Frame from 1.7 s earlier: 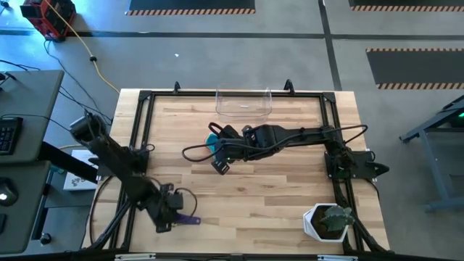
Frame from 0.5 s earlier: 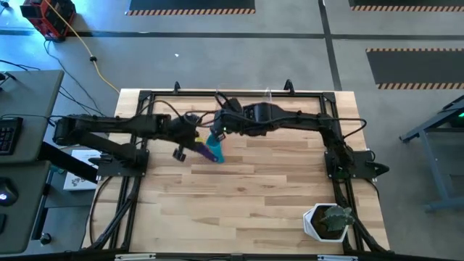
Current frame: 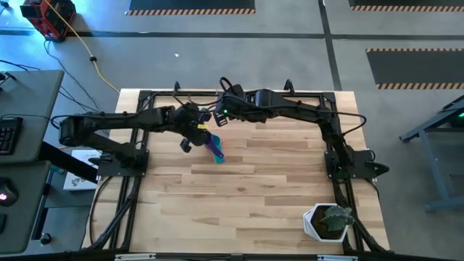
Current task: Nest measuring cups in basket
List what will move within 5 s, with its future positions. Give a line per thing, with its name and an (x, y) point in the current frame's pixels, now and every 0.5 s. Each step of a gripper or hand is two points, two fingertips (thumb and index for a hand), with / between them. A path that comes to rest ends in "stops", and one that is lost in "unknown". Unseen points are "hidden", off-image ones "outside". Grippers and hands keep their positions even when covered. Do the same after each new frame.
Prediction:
robot's left gripper: (211, 135)/(211, 135) (214, 138)/(214, 138) (214, 136)/(213, 137) (214, 136)/(213, 137) (203, 129)/(203, 130) (187, 135)/(186, 137) (176, 133)/(176, 135) (171, 132)/(171, 133) (170, 132)/(171, 133) (170, 131)/(171, 133) (163, 126)/(163, 127)
robot's right gripper: (230, 107)/(233, 106) (231, 106)/(234, 105) (231, 107)/(234, 106) (231, 107)/(234, 106) (232, 111)/(235, 110) (228, 121)/(233, 119) (226, 128)/(238, 123) (215, 139)/(226, 134) (213, 151)/(224, 146) stops

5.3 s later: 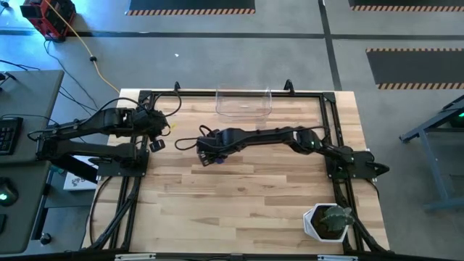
purple measuring cup: (216, 147) (216, 147) (216, 147) hidden hidden hidden hidden hidden (233, 97) (236, 102) (238, 105)
robot's left gripper: (163, 126)/(163, 127) (163, 126)/(163, 127) (163, 126)/(163, 127) (163, 126)/(163, 127) (163, 126)/(163, 127) (163, 126)/(163, 127) (162, 123)/(163, 125) (162, 123)/(163, 124) (167, 118)/(167, 120) stops
robot's right gripper: (212, 156)/(223, 151) (212, 159)/(223, 154) (215, 157)/(221, 155) (217, 157)/(222, 155) (218, 157)/(223, 155) (216, 157)/(221, 155) (215, 153)/(219, 150) (220, 128)/(225, 126) (239, 103)/(243, 99) (241, 111)/(244, 107) (244, 114)/(248, 109)

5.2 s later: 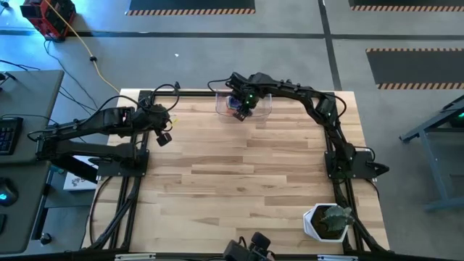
robot's left gripper: (168, 118)/(169, 119) (169, 119)/(170, 121) (180, 121)/(180, 122) (178, 128)/(179, 129) (182, 138)/(182, 139) stops
robot's right gripper: (242, 114)/(247, 108) (242, 107)/(248, 100) (229, 101)/(236, 94) (216, 119)/(221, 110) (212, 125)/(217, 115) (249, 105)/(255, 93) (305, 99)/(313, 88) (304, 120)/(310, 110) (298, 134)/(303, 126) (294, 141)/(297, 134) (292, 148)/(294, 140)

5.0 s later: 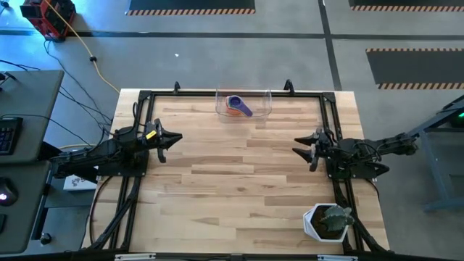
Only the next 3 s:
human hand: outside outside outside outside (0, 210)/(4, 201) (0, 196)/(4, 181) (0, 195)/(5, 180)

